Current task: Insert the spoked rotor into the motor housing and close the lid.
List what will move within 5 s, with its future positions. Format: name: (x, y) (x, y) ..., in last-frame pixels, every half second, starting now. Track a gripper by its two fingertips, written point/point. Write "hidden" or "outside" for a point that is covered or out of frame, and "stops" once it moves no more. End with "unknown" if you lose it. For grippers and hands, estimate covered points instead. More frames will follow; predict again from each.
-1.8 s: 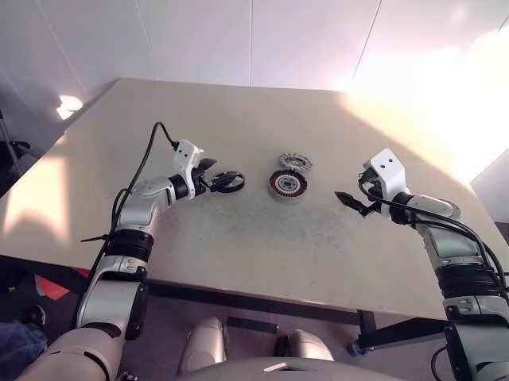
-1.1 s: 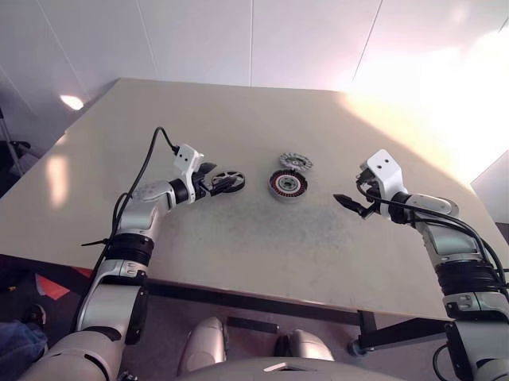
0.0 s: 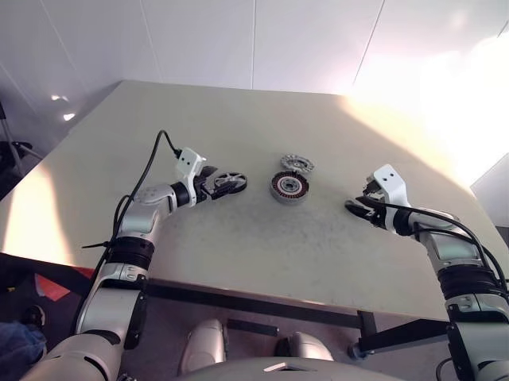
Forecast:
motor housing with copper coils: (289, 187) (289, 187) (288, 187) (282, 186) (283, 186) (284, 185) (292, 196) (299, 208) (299, 219) (296, 219) (293, 220)
round silver lid: (297, 164) (297, 163) (296, 162) (289, 161) (290, 160) (291, 160) (294, 170) (297, 179) (297, 187) stops
right gripper: (344, 206)/(355, 198) (321, 202)/(329, 187) (297, 198)/(302, 176) (294, 210)/(299, 169) (291, 209)/(295, 174) (292, 206)/(292, 176) (300, 216)/(298, 187) (308, 227)/(305, 197) (309, 240)/(306, 204) (283, 206)/(282, 167) (332, 190)/(348, 166)

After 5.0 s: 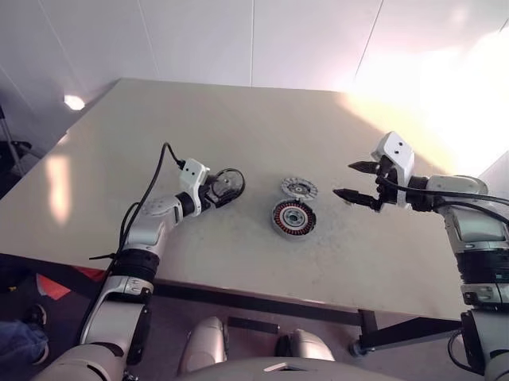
small metal bearing: (349, 202) (349, 202) (350, 202) (346, 200) (338, 195) (319, 192) (298, 213) (295, 218) stops
right gripper: (332, 190)/(348, 166) (338, 198)/(354, 178) (344, 205)/(361, 190) (342, 203)/(352, 194) (334, 197)/(340, 191) (315, 193)/(319, 187) (294, 214)/(299, 204) (290, 221)/(297, 207) (290, 225)/(298, 206) (289, 223)/(298, 204) (287, 217)/(296, 202)

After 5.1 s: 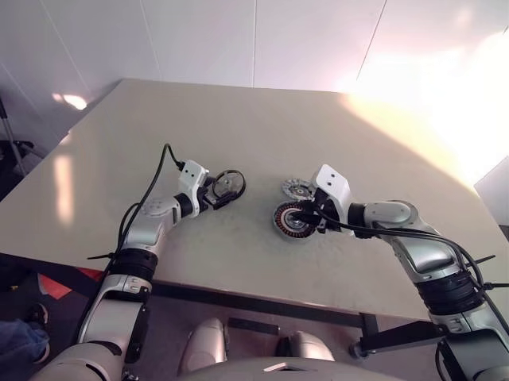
left gripper: (236, 194)/(218, 179) (236, 193)/(217, 179) (234, 192)/(216, 178) (233, 192)/(215, 178) (233, 192)/(214, 178) (232, 192)/(213, 178) (231, 191)/(212, 178) (230, 191)/(211, 178) (228, 190)/(211, 178) (222, 185)/(215, 178) (227, 180)/(224, 177)
right gripper: (289, 214)/(296, 204) (292, 211)/(295, 206) (292, 213)/(295, 210) (290, 213)/(292, 210) (289, 219)/(291, 216) (290, 219)/(292, 216) (289, 218)/(292, 215) (292, 199)/(294, 196) (289, 216)/(291, 212) (290, 198)/(293, 194) (298, 186)/(301, 183)

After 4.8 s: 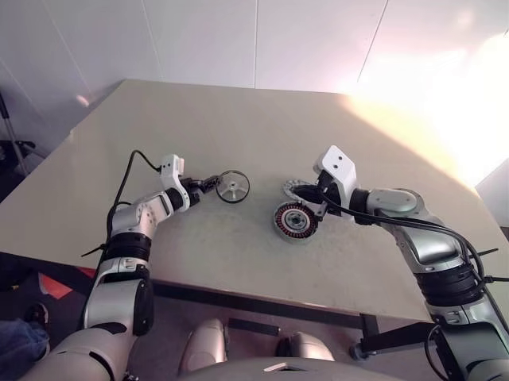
spoked rotor: (233, 187) (241, 181) (248, 175) (292, 186) (307, 203) (305, 208) (301, 211) (299, 213) stops
left gripper: (220, 182)/(219, 177) (236, 177)/(233, 177) (251, 173)/(247, 178) (297, 183)/(292, 188) (313, 200)/(308, 204) (300, 198)/(295, 201) (281, 191)/(276, 194) (266, 184)/(262, 188) (255, 183)/(251, 187) (249, 183)/(244, 187) (251, 187)/(247, 190)
right gripper: (292, 190)/(294, 187) (307, 180)/(310, 177) (323, 169)/(326, 166) (375, 164)/(379, 160) (380, 170)/(384, 166) (363, 174)/(366, 171) (340, 178)/(343, 175) (313, 187)/(317, 183) (303, 202)/(309, 194) (296, 214)/(302, 203) (298, 212)/(302, 206)

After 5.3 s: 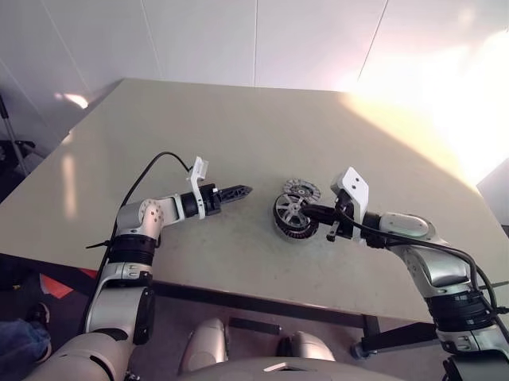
left gripper: (253, 189)/(248, 193) (254, 190)/(249, 194) (252, 190)/(247, 194) (245, 190)/(241, 193) (243, 190)/(239, 193) (244, 190)/(239, 194) (243, 191)/(239, 195) (243, 192)/(239, 195) (244, 191)/(239, 195) (243, 193)/(239, 196) (245, 199)/(239, 202)
right gripper: (300, 210)/(302, 207) (299, 207)/(301, 204) (293, 212)/(301, 201) (289, 212)/(294, 204) (288, 213)/(293, 205) (290, 214)/(294, 207) (292, 216)/(296, 208) (290, 214)/(298, 199) (289, 210)/(300, 191) (293, 217)/(295, 214) (323, 198)/(324, 190)

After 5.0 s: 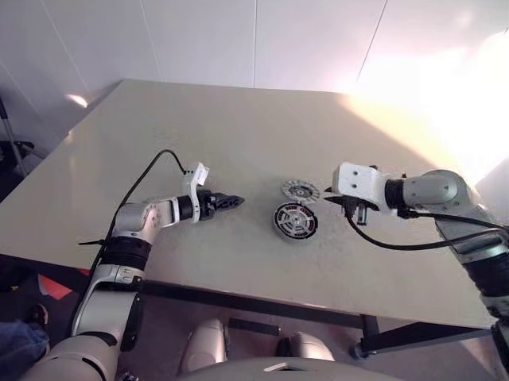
spoked rotor: (295, 221) (295, 221) (294, 221) (293, 220) (299, 215) (280, 216) (267, 206) (258, 196) (262, 196) stops
motor housing with copper coils: (295, 222) (295, 222) (294, 222) (293, 222) (299, 217) (280, 217) (267, 209) (258, 198) (262, 198) stops
round silver lid: (301, 191) (300, 190) (300, 190) (297, 190) (331, 191) (326, 198) (305, 203) (298, 212) stops
left gripper: (245, 199)/(239, 202) (247, 192)/(238, 193) (242, 198)/(232, 198) (242, 202)/(231, 202) (239, 201)/(227, 200) (239, 199)/(228, 198) (237, 201)/(225, 201) (233, 202)/(220, 202) (242, 205)/(229, 203) (259, 205)/(247, 202) (255, 207)/(244, 203)
right gripper: (323, 198)/(324, 190) (323, 228)/(318, 216) (314, 237)/(305, 222) (309, 234)/(302, 221) (309, 234)/(304, 226) (283, 233)/(285, 222) (265, 221)/(270, 212) (248, 206)/(254, 199) (297, 186)/(303, 189) (318, 235)/(321, 240) (311, 229)/(314, 233)

